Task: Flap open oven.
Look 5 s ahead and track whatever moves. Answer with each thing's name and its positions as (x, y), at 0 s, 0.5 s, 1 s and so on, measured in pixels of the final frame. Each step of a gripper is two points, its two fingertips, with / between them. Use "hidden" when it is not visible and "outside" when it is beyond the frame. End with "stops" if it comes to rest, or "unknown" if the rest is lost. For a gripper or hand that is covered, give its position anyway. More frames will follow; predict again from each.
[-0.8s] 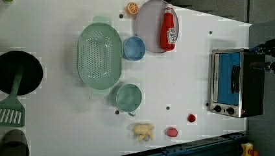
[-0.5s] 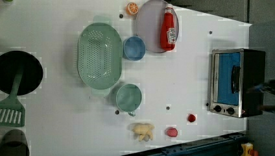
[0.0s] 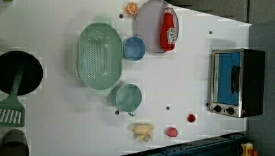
blue oven door with black handle: (228, 79) (228, 79) (228, 79) (228, 79) (228, 79) (228, 79) (228, 79) (228, 79) (225, 79) (217, 78) (211, 78)
robot gripper: outside (262, 96)/(259, 92) (260, 100)/(257, 97) (261, 93)/(259, 91) (252, 88)/(250, 86) (244, 84)/(241, 83) (239, 83)/(235, 82) (237, 82)/(233, 82) (231, 82)/(228, 81) (214, 80)/(211, 79) (206, 79)/(202, 79)

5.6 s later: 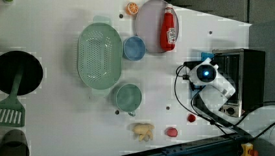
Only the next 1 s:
robot gripper: (195, 78)/(192, 78) (225, 76)/(223, 75) (255, 74)/(254, 73)

